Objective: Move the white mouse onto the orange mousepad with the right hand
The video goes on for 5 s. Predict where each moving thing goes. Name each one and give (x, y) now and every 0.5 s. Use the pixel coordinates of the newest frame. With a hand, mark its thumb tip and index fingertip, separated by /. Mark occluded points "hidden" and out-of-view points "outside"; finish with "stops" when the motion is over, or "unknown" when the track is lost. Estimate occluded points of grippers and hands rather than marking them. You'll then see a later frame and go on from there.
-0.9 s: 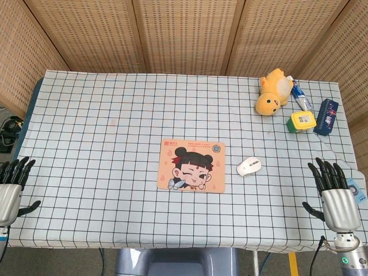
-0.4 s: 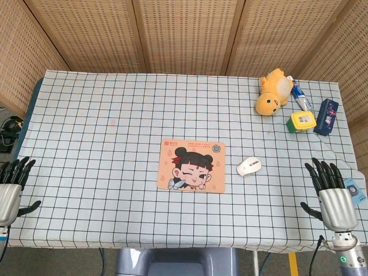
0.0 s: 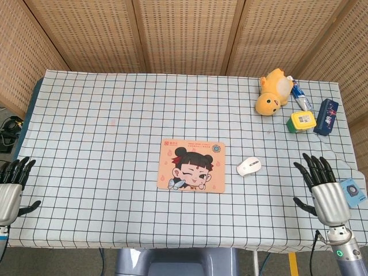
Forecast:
white computer mouse: (249, 166) (249, 166) (249, 166) (249, 166) (249, 166) (249, 166) (242, 167) (229, 162) hidden (193, 166) (193, 167)
right robot hand: (294, 199)/(294, 163) (274, 186)/(265, 158) (257, 183)/(245, 156) (251, 179)/(237, 154) (250, 178)/(237, 155) (251, 177)/(240, 156) (243, 176)/(234, 159) (225, 171)/(215, 156) (191, 171)/(182, 163) (184, 179)/(175, 172) (184, 183)/(175, 177)

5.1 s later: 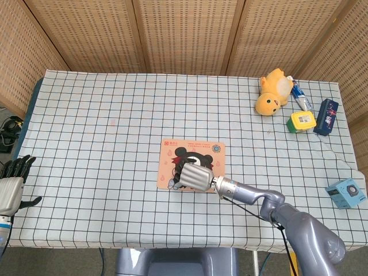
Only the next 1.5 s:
robot's right hand: (191, 171) (191, 168) (183, 167) (190, 166)

